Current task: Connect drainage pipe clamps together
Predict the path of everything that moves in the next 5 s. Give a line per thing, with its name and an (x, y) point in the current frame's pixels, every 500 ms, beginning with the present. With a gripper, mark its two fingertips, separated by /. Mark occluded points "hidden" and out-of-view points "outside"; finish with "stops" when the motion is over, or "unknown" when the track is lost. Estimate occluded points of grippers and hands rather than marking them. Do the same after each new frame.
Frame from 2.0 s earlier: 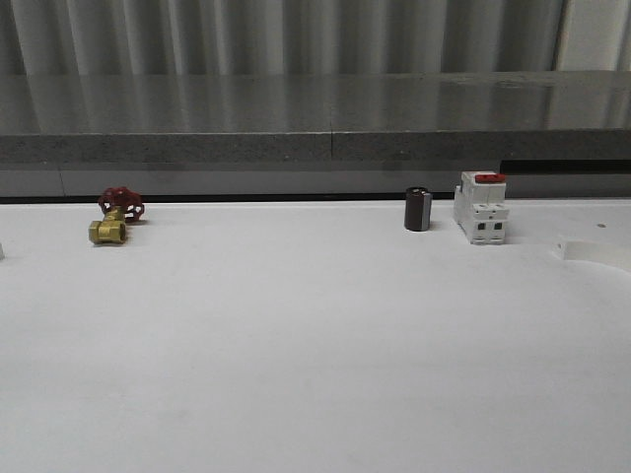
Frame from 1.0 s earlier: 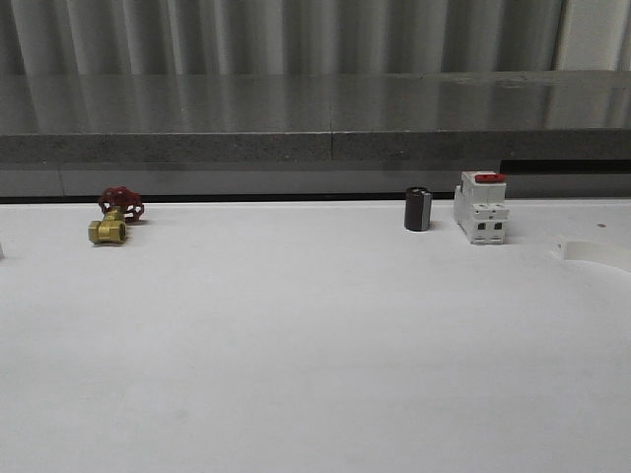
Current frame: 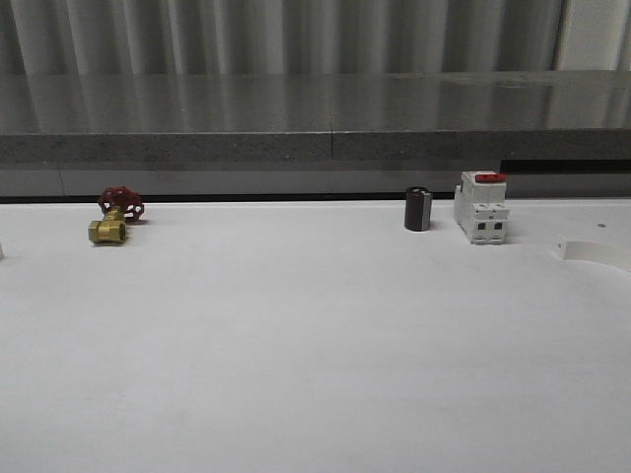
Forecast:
white half-ring pipe clamp: (1, 251) (1, 251) (1, 251) (2, 247) (4, 242) (31, 209) (180, 249) (246, 283) (247, 305) stops
robot's left gripper: outside outside outside outside outside outside (136, 251)/(154, 251) (207, 288)/(224, 288) (205, 295)/(235, 294) (183, 237)/(227, 238) (118, 84)/(119, 84)

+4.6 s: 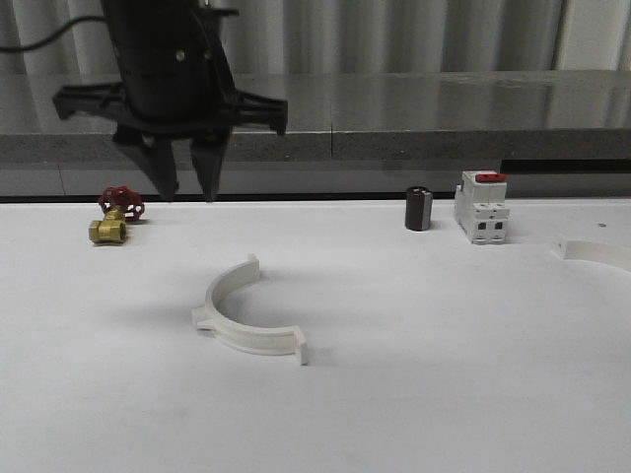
white half-ring pipe clamp: (605, 257) (605, 257) (605, 257) (605, 257) (605, 257) (605, 257) (605, 257) (605, 257) (608, 256) (588, 252) (509, 248)
robot's left gripper: (178, 195)/(211, 197) (80, 68)/(80, 68) outside outside outside stops
robot's right gripper: outside outside outside outside outside outside outside outside outside outside (541, 250)/(564, 247)

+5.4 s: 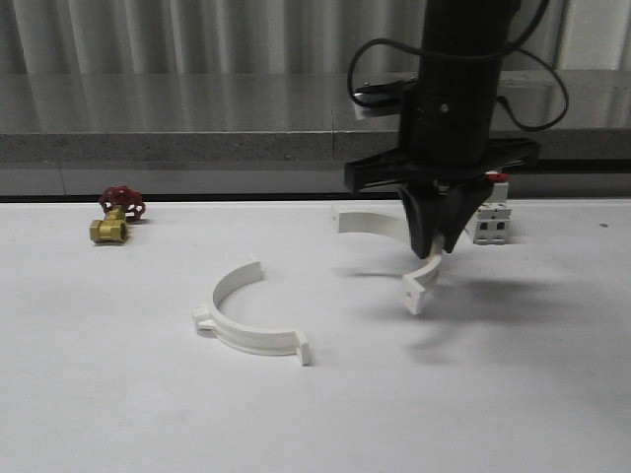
white half-ring pipe clamp: (392, 255) (320, 283) (319, 289) (311, 295) (312, 311) stops
robot's right gripper: (428, 251)/(449, 248) (349, 274)/(369, 270) (350, 283)/(370, 280) (337, 290)/(358, 287) (322, 291)/(366, 286) (357, 247)/(368, 245) (527, 167)/(527, 167) outside outside outside outside

